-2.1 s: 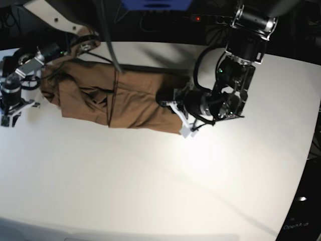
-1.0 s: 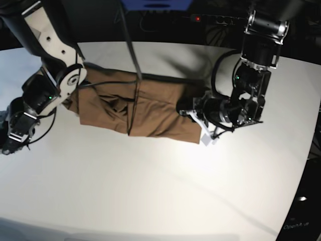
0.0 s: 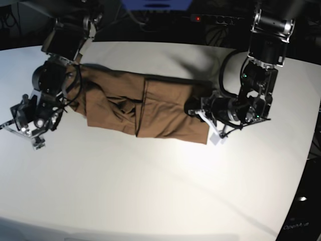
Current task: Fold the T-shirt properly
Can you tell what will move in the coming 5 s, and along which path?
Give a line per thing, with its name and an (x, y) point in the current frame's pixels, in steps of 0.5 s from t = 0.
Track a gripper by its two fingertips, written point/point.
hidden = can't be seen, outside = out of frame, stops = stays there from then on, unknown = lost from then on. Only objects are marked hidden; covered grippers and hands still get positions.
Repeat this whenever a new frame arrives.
brown T-shirt: (142, 105) (142, 105) (142, 105) (142, 105) (149, 108) (153, 110) (154, 112) (154, 112) (154, 112) (155, 113) (155, 115)
robot's left gripper: (192, 105)/(192, 105) (192, 104)/(192, 104) (192, 104)/(192, 104) (192, 104)/(192, 104) (194, 105)/(193, 105) (206, 109)/(205, 109) (205, 112)/(204, 112) (205, 113)/(204, 113) (205, 113)/(204, 113) (205, 115)/(205, 115) (206, 117)/(206, 117)
robot's right gripper: (23, 109)/(23, 109) (39, 99)/(38, 99) (58, 102)/(41, 102) (63, 110)/(47, 106) (68, 119)/(53, 115) (66, 116)/(51, 112) (77, 118)/(61, 115) (31, 125)/(19, 126) (72, 112)/(61, 112) (77, 107)/(65, 106) (79, 107)/(68, 105)

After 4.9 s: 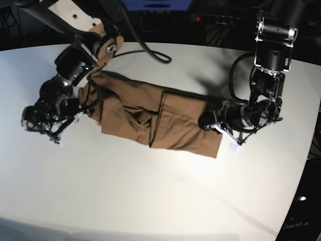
robot's right gripper: (79, 106)/(68, 105) (83, 107)/(71, 107) (77, 117)/(65, 119) (88, 120)/(76, 122) (91, 111)/(80, 114) (86, 97)/(75, 102) (94, 91)/(83, 97) (84, 105)/(73, 111) (94, 100)/(84, 105) (91, 93)/(80, 98) (91, 87)/(80, 91)

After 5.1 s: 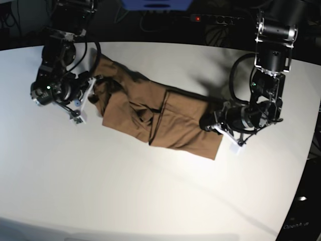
brown T-shirt: (155, 110) (155, 112) (155, 113) (157, 116) (160, 118) (165, 121) (169, 122) (175, 123) stops
robot's left gripper: (207, 116)/(206, 117) (207, 116)/(207, 116) (207, 115)/(207, 115) (207, 115)/(206, 115) (207, 115)/(206, 116) (207, 115)/(206, 116) (205, 117)/(205, 117) (204, 118)/(204, 118) (204, 118)/(203, 118) (202, 118)/(202, 118) (197, 119)/(196, 119)
robot's right gripper: (95, 87)/(84, 91) (98, 90)/(97, 90) (87, 100)/(86, 100) (95, 114)/(93, 115) (110, 124)/(109, 125) (129, 126)/(128, 127) (136, 124)/(134, 125) (161, 126)/(160, 126) (175, 125)/(174, 126) (173, 145)/(172, 145) (196, 133)/(194, 134)

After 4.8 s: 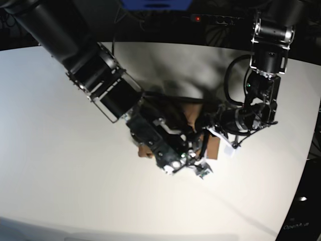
brown T-shirt: (179, 125) (178, 123) (187, 120) (191, 119) (191, 119) (191, 119) (192, 119) (197, 119) (205, 119) (213, 118) (212, 117)
robot's left gripper: (200, 118)/(200, 118) (195, 115)/(195, 116) (207, 112)/(206, 112) (212, 114)/(211, 114) (220, 122)/(219, 122) (246, 108)/(245, 107) (242, 110)/(242, 110) (243, 114)/(242, 113) (241, 113)/(240, 113) (252, 107)/(251, 107) (252, 109)/(251, 108)
robot's right gripper: (192, 135)/(191, 136) (194, 130)/(193, 131) (205, 133)/(204, 134) (205, 134)/(204, 135) (206, 133)/(204, 134) (205, 134)/(203, 135) (208, 134)/(207, 135) (224, 128)/(223, 129) (236, 131)/(235, 132) (251, 133)/(250, 134) (256, 126)/(248, 136)

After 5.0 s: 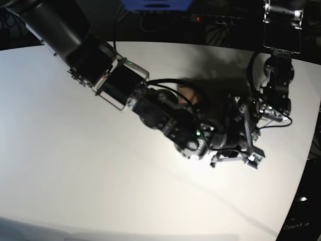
robot's left gripper: (252, 109)/(251, 108) (269, 109)/(268, 109) (270, 98)/(269, 97) (269, 97)/(268, 97) (269, 96)/(268, 96) (268, 92)/(267, 92) (267, 91)/(267, 91) (271, 87)/(270, 87) (283, 78)/(282, 77) (256, 80)/(255, 80) (245, 90)/(244, 90)
robot's right gripper: (256, 126)/(248, 136) (257, 124)/(245, 141) (205, 137)/(202, 140) (190, 142)/(190, 143) (175, 127)/(174, 128) (186, 118)/(185, 119) (216, 87)/(215, 88) (224, 64)/(224, 64) (192, 89)/(192, 90) (168, 123)/(168, 124) (156, 149)/(155, 150)

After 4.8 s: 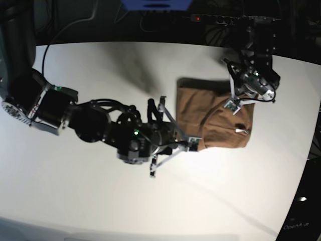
brown T-shirt: (214, 117) (205, 124) (196, 131) (195, 132) (193, 134) (192, 136) stops
robot's left gripper: (245, 84)/(244, 84) (247, 100)/(247, 99) (226, 124)/(225, 123) (230, 131)/(229, 130) (229, 133)/(228, 133) (226, 144)/(225, 143) (215, 144)/(215, 143) (217, 151)/(216, 150) (215, 152)/(214, 151) (217, 163)/(217, 162) (219, 160)/(219, 160)
robot's right gripper: (171, 132)/(171, 133) (128, 164)/(127, 165) (142, 144)/(142, 145) (137, 139)/(137, 140) (135, 148)/(135, 149) (151, 144)/(151, 144) (153, 132)/(153, 132) (155, 118)/(155, 119) (155, 113)/(155, 113) (156, 110)/(156, 111) (151, 113)/(150, 114)

